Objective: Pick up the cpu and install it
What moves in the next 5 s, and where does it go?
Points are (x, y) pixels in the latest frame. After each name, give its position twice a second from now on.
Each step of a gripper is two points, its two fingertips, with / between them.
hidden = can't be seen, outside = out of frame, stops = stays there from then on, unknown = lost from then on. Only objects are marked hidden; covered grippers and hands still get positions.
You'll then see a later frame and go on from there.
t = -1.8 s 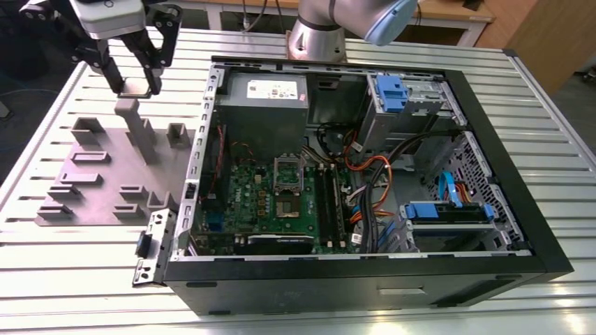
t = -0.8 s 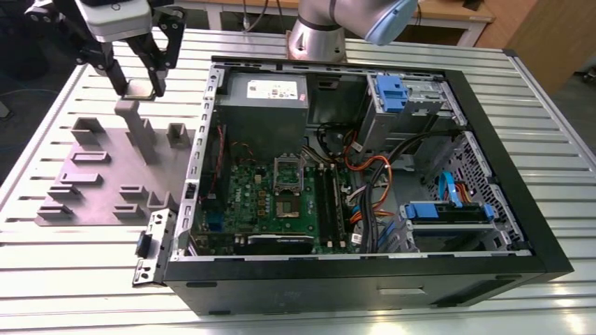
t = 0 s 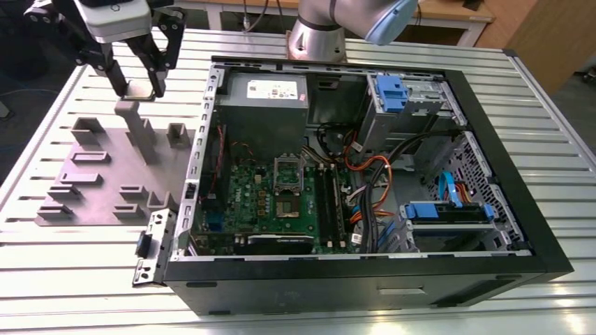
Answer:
square silver CPU chip: (140, 91) (141, 91) (142, 91) (143, 91) (145, 91) (148, 91) (151, 91) (155, 91) (159, 91) (163, 91) (166, 91)
gripper: (162, 98)/(129, 98) (163, 98)/(131, 98) (165, 98)/(132, 98) (166, 98)/(133, 98) (167, 98)/(135, 98) (169, 98)/(136, 98) (173, 98)/(140, 98) (177, 98)/(144, 98) (181, 99)/(148, 98) (184, 99)/(152, 98) (187, 99)/(155, 98)

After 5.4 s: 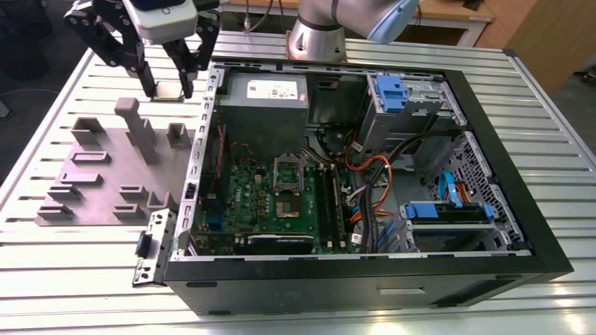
square silver CPU chip: (169, 91) (171, 91) (174, 91) (178, 91) (180, 91) (182, 91) (184, 91) (187, 91) (189, 91) stops
gripper: (190, 99)/(158, 98) (192, 99)/(160, 98) (195, 99)/(163, 98) (199, 99)/(167, 98) (201, 99)/(169, 98) (203, 99)/(171, 98) (205, 99)/(173, 98) (207, 99)/(175, 98) stops

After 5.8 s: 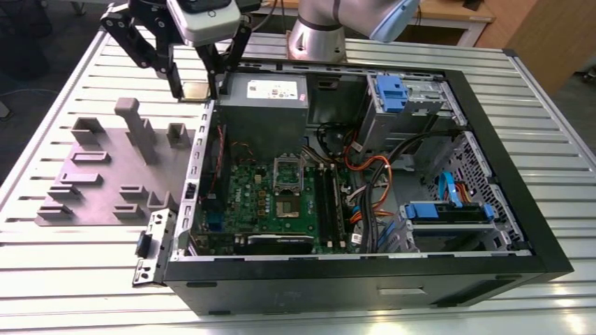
square silver CPU chip: (196, 92) (200, 92) (204, 92) (209, 92) (215, 93) (221, 93) (225, 93) (229, 93) (232, 93) stops
gripper: (216, 99)/(184, 98) (220, 99)/(188, 99) (224, 99)/(192, 99) (229, 99)/(198, 99) (234, 99)/(202, 99) (239, 99)/(208, 99) (244, 99)/(212, 99) (248, 99)/(216, 99) (251, 100)/(220, 99) stops

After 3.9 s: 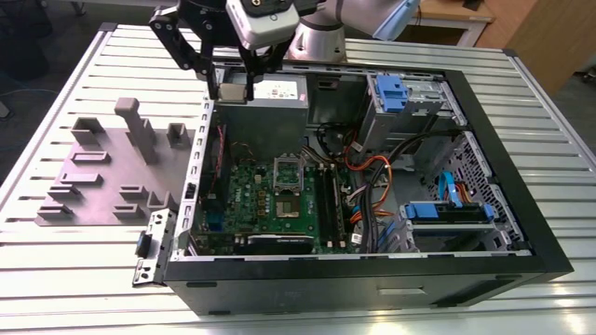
square silver CPU chip: (232, 93) (234, 93) (236, 93) (237, 93) (239, 94) (241, 94) (243, 94) (245, 94) (247, 94) (249, 94) (253, 94)
gripper: (250, 100)/(219, 99) (253, 100)/(222, 99) (254, 100)/(223, 99) (255, 100)/(224, 99) (257, 100)/(226, 99) (259, 100)/(228, 99) (261, 100)/(230, 99) (263, 100)/(232, 99) stops

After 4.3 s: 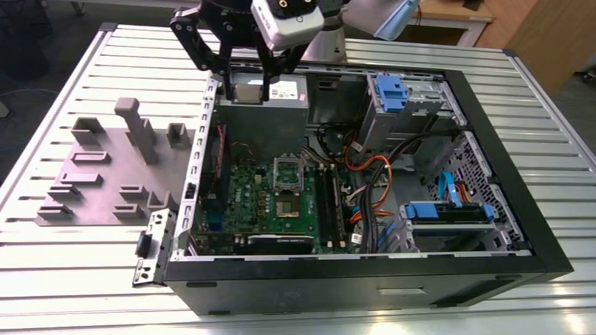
square silver CPU chip: (248, 94) (252, 94) (256, 95) (260, 95) (268, 95) (276, 95) (279, 95) stops
gripper: (266, 100)/(235, 99) (266, 100)/(235, 99) (266, 100)/(235, 99) (272, 100)/(242, 99) (285, 100)/(255, 99) (294, 100)/(264, 100) stops

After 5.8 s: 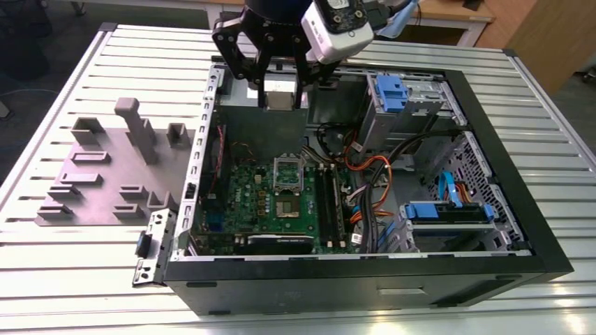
square silver CPU chip: (279, 101) (279, 103) (279, 105) (279, 110) (279, 114) (279, 115) (279, 116) stops
gripper: (297, 106)/(267, 106) (297, 107)/(267, 107) (297, 110)/(267, 109) (297, 114)/(267, 114) (297, 119)/(267, 119) (297, 121)/(267, 121) stops

